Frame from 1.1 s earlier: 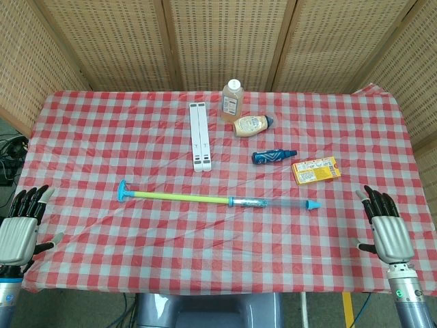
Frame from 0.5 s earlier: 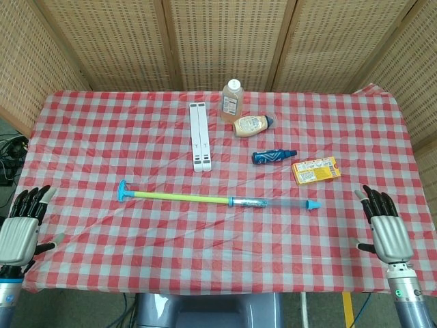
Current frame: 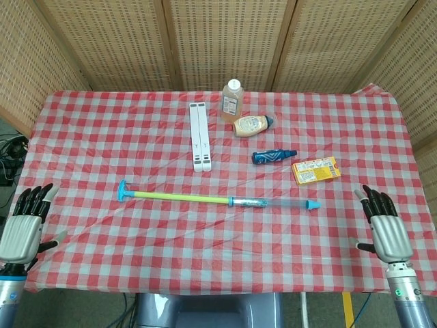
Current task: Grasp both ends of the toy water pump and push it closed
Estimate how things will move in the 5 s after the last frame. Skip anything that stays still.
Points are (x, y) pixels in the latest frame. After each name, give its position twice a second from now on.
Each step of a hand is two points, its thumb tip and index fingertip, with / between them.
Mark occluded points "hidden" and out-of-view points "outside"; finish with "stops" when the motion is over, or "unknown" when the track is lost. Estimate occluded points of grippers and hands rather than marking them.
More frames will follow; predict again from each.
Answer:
green and blue toy water pump: (219, 200) (219, 200) (219, 200) (219, 200) (219, 200) (219, 200) (220, 201) (221, 201) (218, 196) (218, 182) (221, 174)
left robot hand: (66, 232)/(58, 187) (85, 201)/(84, 181) (110, 193)/(113, 180) (128, 196)/(129, 183) (131, 198)/(134, 185) (133, 199)/(136, 186) (135, 200)/(138, 187) (136, 198)/(138, 187) (131, 188)/(132, 178) (129, 176)/(127, 166) (129, 170)/(127, 160)
right robot hand: (351, 239)/(355, 191) (353, 236)/(359, 188) (355, 234)/(361, 187) (356, 234)/(363, 187) (355, 234)/(362, 188) (356, 234)/(363, 188) (356, 234)/(363, 188) (355, 234)/(362, 188) (354, 232)/(363, 185) (348, 223)/(357, 182) (339, 214)/(345, 180)

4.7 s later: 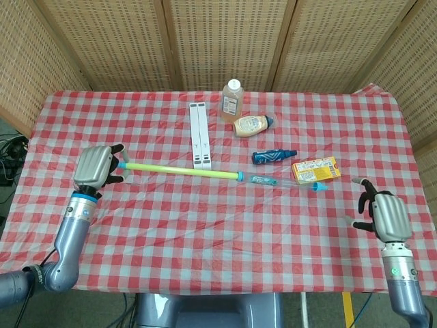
green and blue toy water pump: (219, 174) (222, 174) (224, 174) (223, 175) (222, 175) (222, 177) (223, 179) (225, 181) (226, 186) (223, 187) (221, 189)
left robot hand: (129, 171)/(127, 161) (129, 170)/(127, 159) (129, 169)/(127, 159) (127, 170)/(125, 160) (125, 171)/(123, 161) (125, 172)/(124, 162) (129, 175)/(128, 165) (142, 180)/(141, 171) (157, 186)/(156, 176) (162, 188)/(161, 178) (166, 189)/(165, 179)
right robot hand: (345, 218)/(352, 180) (334, 212)/(340, 179) (325, 205)/(329, 178) (327, 200)/(331, 178) (327, 198)/(332, 181) (326, 198)/(331, 183) (324, 196)/(328, 182) (314, 194)/(316, 181) (300, 197)/(301, 184) (289, 197)/(290, 184) (282, 199)/(283, 186)

